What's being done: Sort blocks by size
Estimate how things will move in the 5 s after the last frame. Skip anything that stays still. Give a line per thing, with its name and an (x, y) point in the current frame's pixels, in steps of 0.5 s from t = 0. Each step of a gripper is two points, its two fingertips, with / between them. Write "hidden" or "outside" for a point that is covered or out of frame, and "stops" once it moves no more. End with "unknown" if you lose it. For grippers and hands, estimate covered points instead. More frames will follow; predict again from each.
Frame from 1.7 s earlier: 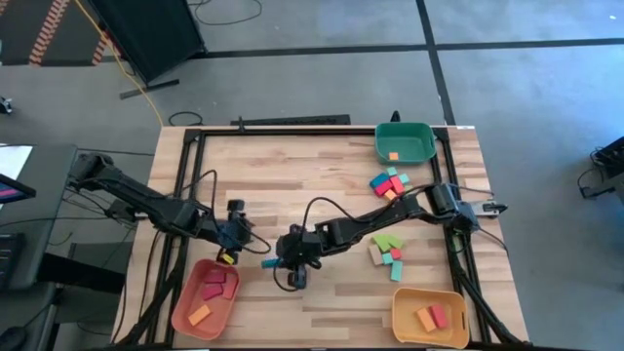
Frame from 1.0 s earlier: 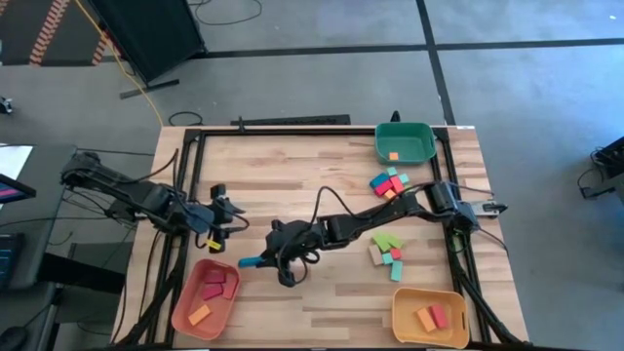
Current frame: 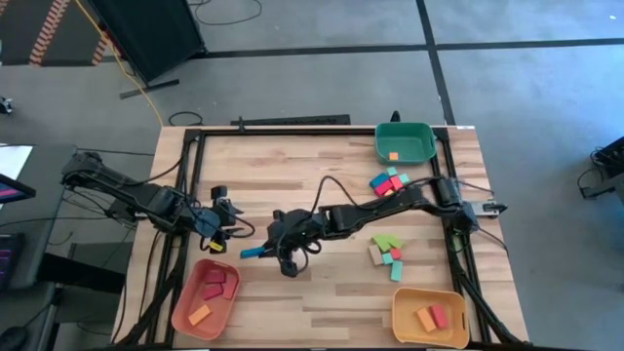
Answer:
blue rectangular block: (252, 253) (239, 270) (231, 279) (229, 276) (227, 272) (227, 273) (217, 279) stops
robot's left gripper: (244, 214)/(244, 228) (241, 213)/(241, 227) (240, 212)/(241, 225) (241, 212)/(241, 225) (241, 212)/(241, 225) (241, 212)/(241, 225) (241, 212)/(241, 225) (241, 212)/(242, 225) (248, 212)/(248, 226) (259, 209)/(259, 224) (263, 207)/(263, 221)
robot's right gripper: (260, 257)/(260, 252) (244, 279)/(243, 275) (239, 283)/(238, 278) (237, 281)/(236, 276) (236, 276)/(235, 271) (236, 277)/(235, 271) (238, 280)/(235, 268) (252, 276)/(250, 265) (288, 276)/(285, 264) (293, 276)/(291, 264) (304, 251)/(303, 238)

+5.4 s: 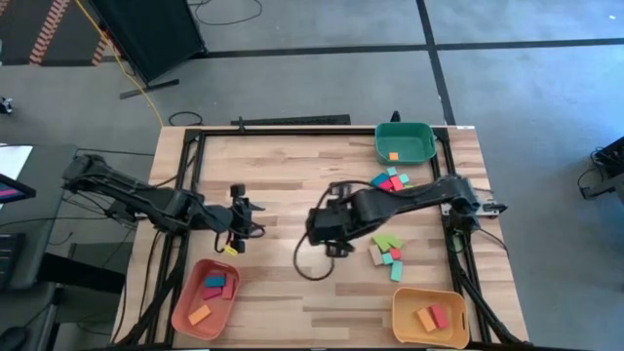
red rectangular block: (397, 184) (397, 184) (397, 184) (397, 184) (397, 184) (397, 184) hidden hidden (377, 189) stops
magenta rectangular block: (383, 187) (383, 187) (383, 187) (383, 187) (383, 187) (383, 187) (380, 191) (373, 197) (369, 202) stops
small teal cube: (392, 172) (392, 172) (392, 172) (392, 172) (392, 172) (392, 172) (390, 171) (384, 169) stops
small teal cube: (404, 178) (404, 178) (404, 178) (404, 178) (404, 178) (404, 178) hidden hidden (394, 169) stops
robot's left gripper: (265, 210)/(265, 224) (281, 224)/(279, 237) (284, 232)/(282, 245) (287, 235)/(284, 248) (288, 234)/(285, 248) (290, 229)/(288, 243) (290, 229)/(288, 242) (290, 229)/(288, 242) (297, 226)/(295, 239) (303, 233)/(300, 246) (305, 234)/(302, 247)
robot's right gripper: (329, 225)/(330, 212) (348, 212)/(350, 199) (363, 189)/(367, 175) (386, 170)/(391, 156) (397, 175)/(405, 167) (401, 180)/(410, 177) (404, 182)/(415, 180) (385, 181)/(394, 179) (377, 187)/(385, 183) (380, 197)/(389, 187) (380, 197)/(388, 187)

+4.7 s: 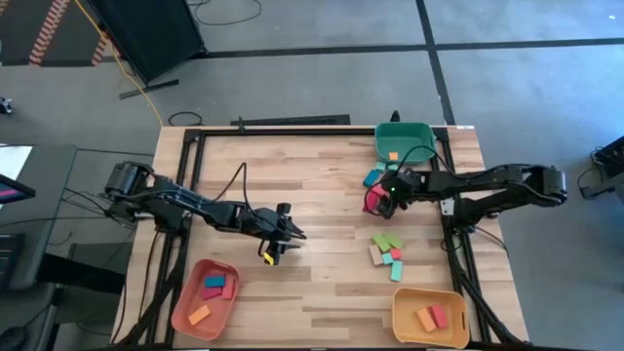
red rectangular block: (378, 190) (377, 190) (376, 190) (381, 206) (394, 245) (409, 291) (412, 316) (408, 322) stops
robot's right gripper: (380, 200)/(388, 190) (380, 196)/(387, 188) (377, 196)/(383, 190) (378, 204)/(383, 196) (392, 252)/(395, 242) (417, 311)/(420, 302) (427, 332)/(433, 322) (425, 329)/(433, 318) (405, 293)/(412, 281) (365, 238)/(377, 231) (359, 220)/(372, 216)

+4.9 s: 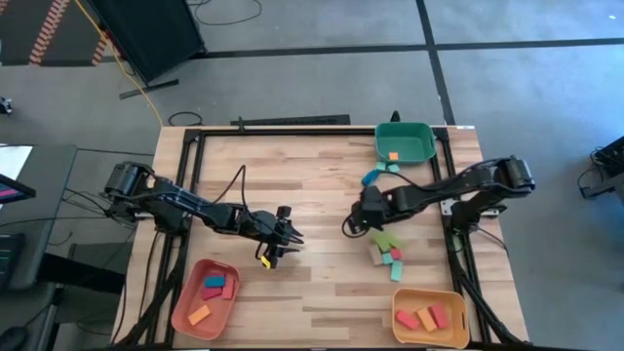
magenta rectangular block: hidden hidden hidden hidden hidden hidden hidden hidden (399, 311) (424, 310) (422, 311)
robot's right gripper: (358, 222)/(371, 217) (359, 213)/(373, 210) (365, 203)/(379, 201) (367, 201)/(381, 198) (371, 197)/(384, 195) (371, 195)/(383, 192) (370, 202)/(378, 199) (365, 220)/(372, 214) (392, 269)/(399, 260) (428, 310)/(435, 301) (428, 320)/(436, 310)

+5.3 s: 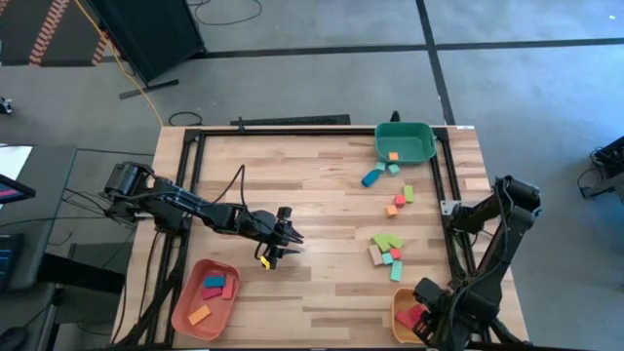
robot's right gripper: (427, 319)/(436, 309) (425, 318)/(433, 307) (415, 294)/(422, 281) (394, 241)/(398, 228) (372, 215)/(372, 204) (377, 200)/(376, 189) (371, 186)/(369, 176) (373, 186)/(370, 177) (369, 187)/(366, 174) stops

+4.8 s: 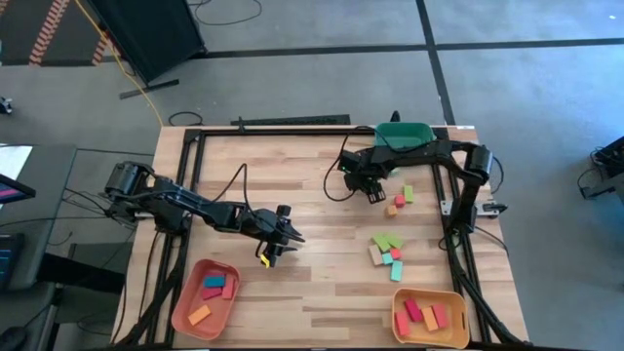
robot's left gripper: (301, 237)/(297, 249) (301, 236)/(298, 249) (301, 236)/(298, 249) (301, 236)/(298, 249) (302, 236)/(299, 249) (310, 234)/(306, 247) (313, 231)/(309, 245) (314, 226)/(310, 239) stops
robot's right gripper: (369, 187)/(365, 174) (366, 188)/(364, 179) (364, 206)/(362, 196) (361, 250)/(360, 239) (385, 295)/(386, 282) (410, 316)/(414, 304) (416, 322)/(423, 310) (413, 318)/(420, 304) (388, 267)/(396, 254) (382, 246)/(391, 236) (380, 240)/(389, 232)

